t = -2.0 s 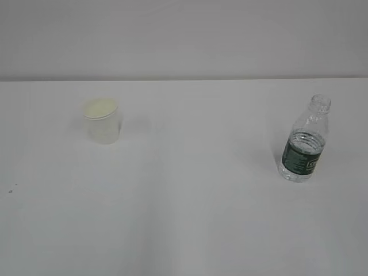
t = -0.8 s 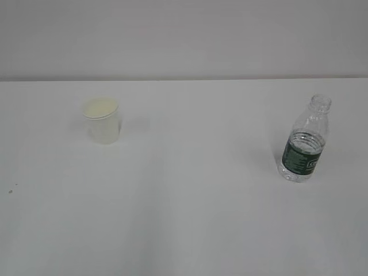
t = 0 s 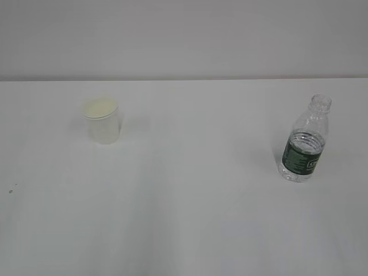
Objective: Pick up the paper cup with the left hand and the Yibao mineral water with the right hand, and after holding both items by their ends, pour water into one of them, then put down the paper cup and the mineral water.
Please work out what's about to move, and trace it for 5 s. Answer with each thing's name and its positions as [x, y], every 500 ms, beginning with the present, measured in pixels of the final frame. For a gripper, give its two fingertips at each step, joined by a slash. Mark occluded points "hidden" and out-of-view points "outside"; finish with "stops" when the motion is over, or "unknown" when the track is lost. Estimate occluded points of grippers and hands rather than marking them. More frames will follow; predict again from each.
robot's right gripper: outside outside outside outside outside outside outside outside [341, 170]/outside [331, 159]/[363, 151] [353, 176]/outside

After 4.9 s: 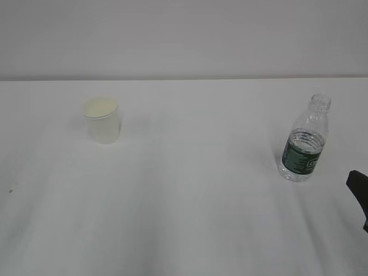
robot's left gripper: outside outside [11, 193]/[37, 199] [11, 193]/[36, 202] [14, 177]/[38, 187] [7, 162]/[42, 174] [9, 165]/[38, 174] [9, 177]/[43, 187] [12, 185]/[46, 193] [24, 209]/[56, 217] [12, 206]/[46, 212]
robot's right gripper: [352, 181]/outside [355, 172]/outside [356, 167]/outside [356, 166]/outside [356, 165]/outside [338, 175]/outside [317, 194]/[350, 179] [315, 193]/[353, 179] [316, 194]/[354, 184] [311, 219]/[347, 209] [307, 206]/[342, 197]

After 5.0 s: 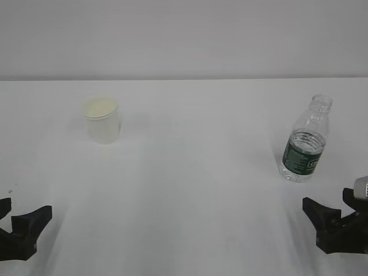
robot's left gripper: [12, 206]/[46, 212] [25, 185]/[58, 189] [30, 190]/[63, 195] [33, 185]/[65, 190] stops
robot's right gripper: [308, 208]/[342, 198] [305, 202]/[338, 193] [305, 203]/[338, 195] [296, 190]/[328, 183] [286, 180]/[317, 173] [285, 169]/[317, 164] [284, 161]/[315, 156] [283, 156]/[314, 151] [281, 161]/[311, 155] [279, 155]/[309, 150] [275, 157]/[304, 152]

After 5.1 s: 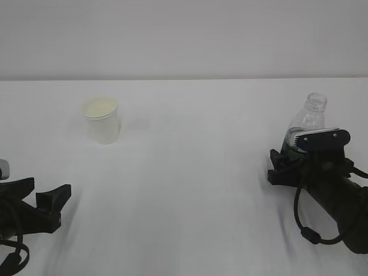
clear water bottle with green label: [302, 139] [302, 139] [302, 138] [301, 137] [303, 135] [309, 133] [313, 131] [315, 131] [316, 132] [312, 132] [308, 131]
robot's right gripper: [274, 156]/[304, 151] [274, 152]/[304, 148] [278, 151]/[301, 147] [278, 151]/[301, 147] [278, 151]/[301, 147] [285, 151]/[308, 148] [287, 146]/[311, 141] [286, 150]/[310, 142] [279, 155]/[302, 145] [273, 154]/[294, 143] [267, 155]/[288, 143]

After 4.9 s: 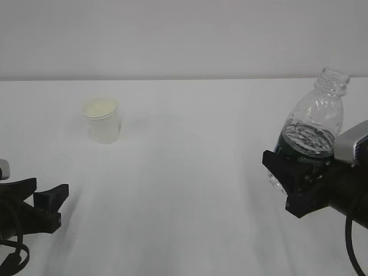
clear water bottle with green label: [308, 135] [305, 119] [302, 104] [310, 86] [327, 69] stops
robot's left gripper: [37, 186]/[64, 190] [38, 186]/[63, 190] [38, 186]/[63, 190] [38, 186]/[63, 190] [38, 186]/[63, 190] [54, 165]/[78, 169] [62, 158]/[85, 163] [56, 130]/[86, 136] [67, 135]/[95, 142] [76, 133]/[102, 140] [82, 132]/[107, 139]
robot's right gripper: [267, 157]/[288, 146] [271, 146]/[293, 134] [265, 131]/[287, 120] [268, 108]/[291, 95] [280, 104]/[304, 89] stops

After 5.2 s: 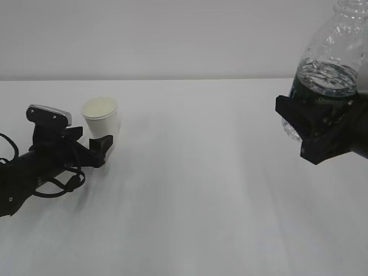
white paper cup: [102, 120] [102, 120] [102, 120] [102, 120] [101, 119] [100, 118] [94, 114] [102, 112] [112, 110] [124, 125] [126, 121]
clear water bottle with green label: [327, 71] [327, 71] [327, 71] [327, 71] [327, 71] [327, 71] [327, 71] [326, 73] [325, 74] [323, 77] [321, 77]
robot's left gripper: [84, 133]/[109, 140] [86, 133]/[111, 139] [91, 128]/[115, 133] [94, 127]/[116, 133] [97, 123]/[119, 129] [99, 123]/[117, 127] [92, 120]/[110, 125] [97, 114]/[115, 120] [120, 114]/[135, 123] [138, 132]/[149, 144] [141, 125]/[150, 139]

